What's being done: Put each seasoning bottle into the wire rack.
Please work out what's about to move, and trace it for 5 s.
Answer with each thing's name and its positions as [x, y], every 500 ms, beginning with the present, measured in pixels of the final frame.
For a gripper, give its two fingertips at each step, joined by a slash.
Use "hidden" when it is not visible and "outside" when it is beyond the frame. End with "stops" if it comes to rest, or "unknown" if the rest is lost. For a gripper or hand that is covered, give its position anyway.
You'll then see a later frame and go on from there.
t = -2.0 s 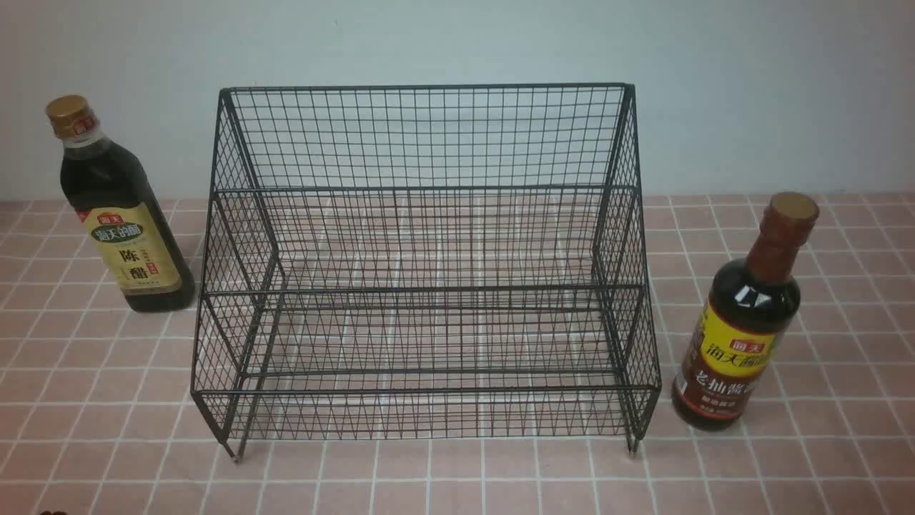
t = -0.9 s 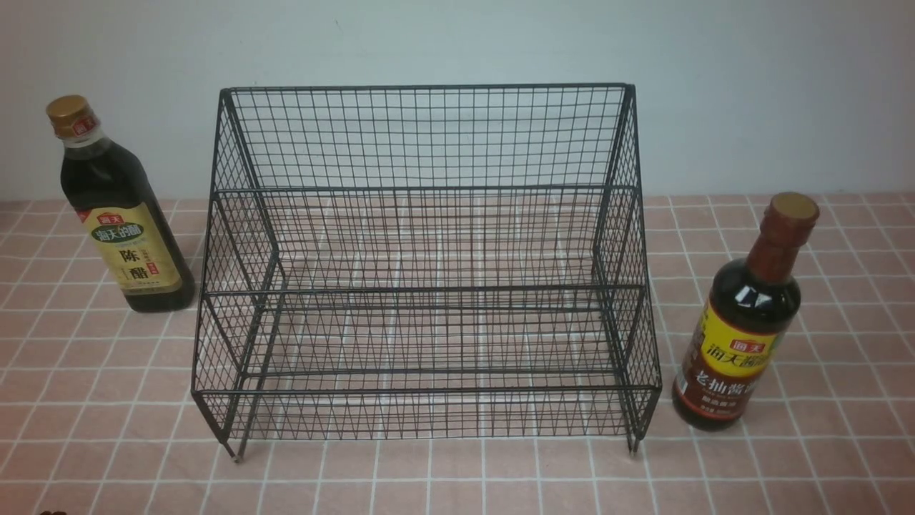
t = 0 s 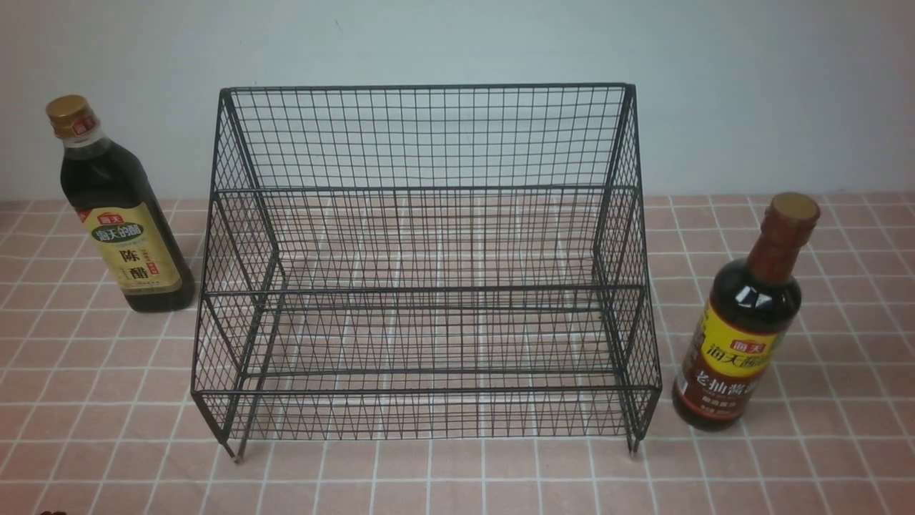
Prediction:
soy sauce bottle with red neck: [739, 323] [739, 323] [739, 323] [739, 323] [745, 320] [804, 132] [768, 77] [669, 109] [570, 142] [566, 175] [560, 262]
robot's right gripper: outside outside [774, 149]/[831, 138] [734, 220]/[806, 196] [752, 240]/[781, 230] [825, 79]/[863, 63] outside outside outside [552, 54]/[578, 41] [536, 180]/[557, 160]

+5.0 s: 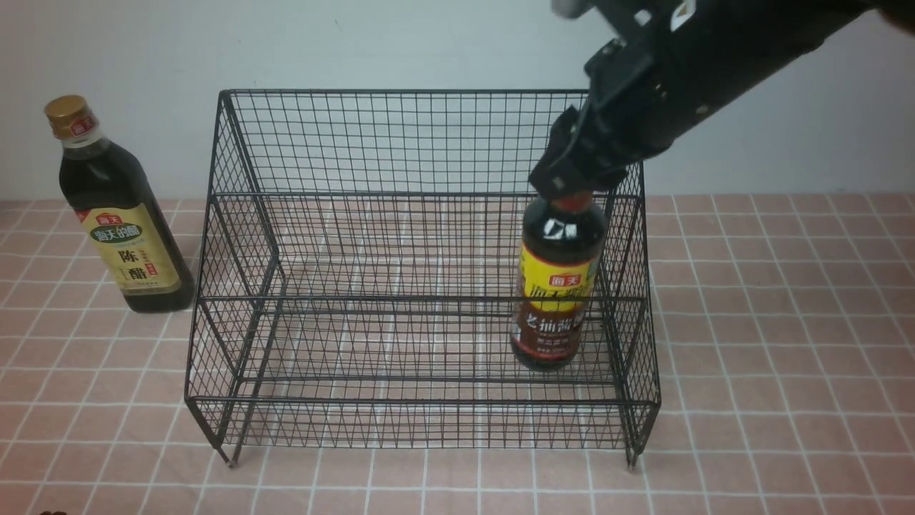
soy sauce bottle with red neck: [560, 262] [524, 256] stops
robot's left gripper: outside outside outside outside outside outside outside outside outside outside [5, 95]/[5, 95]
robot's right gripper: [536, 180]/[557, 160] [513, 153]/[555, 125] outside outside outside outside stops

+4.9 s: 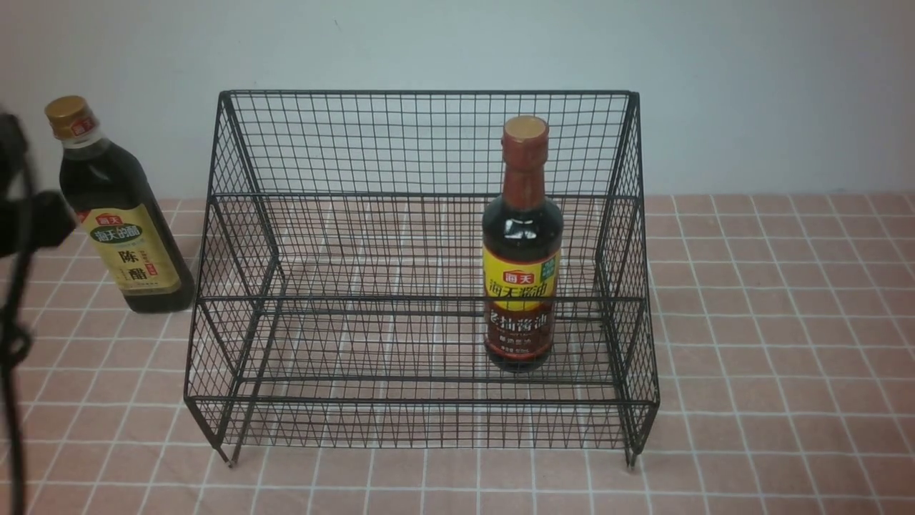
square vinegar bottle with gold cap: [122, 215] [122, 215] [122, 215] [122, 215] [117, 216] [99, 209] [66, 113] [102, 39] [199, 10] [266, 46] [291, 124]
robot's left gripper: outside outside outside/[4, 39] outside/[84, 60] [32, 86]/[96, 80] [48, 85]/[86, 82] outside outside outside outside outside

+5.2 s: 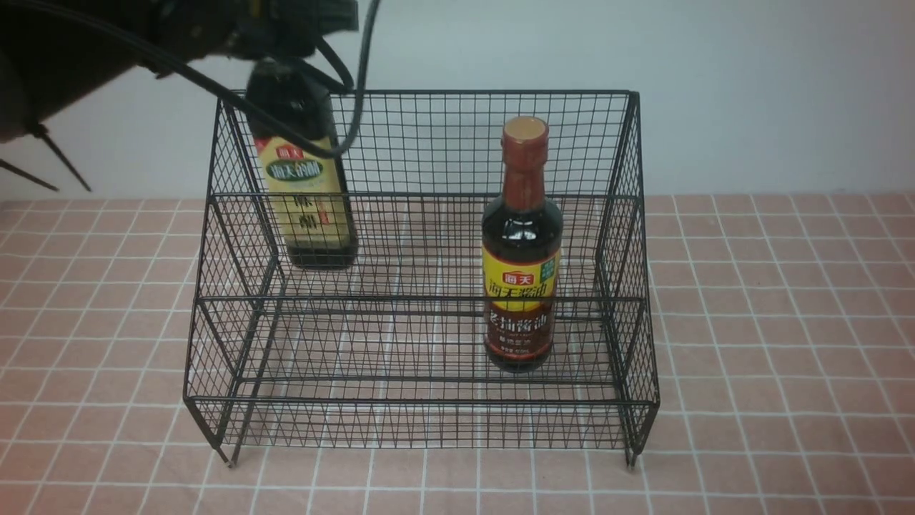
square vinegar bottle with gold cap: [299, 150] [308, 184] stops
robot's left gripper: outside [281, 42]/[319, 42] outside/[326, 7] outside outside outside outside outside outside stops

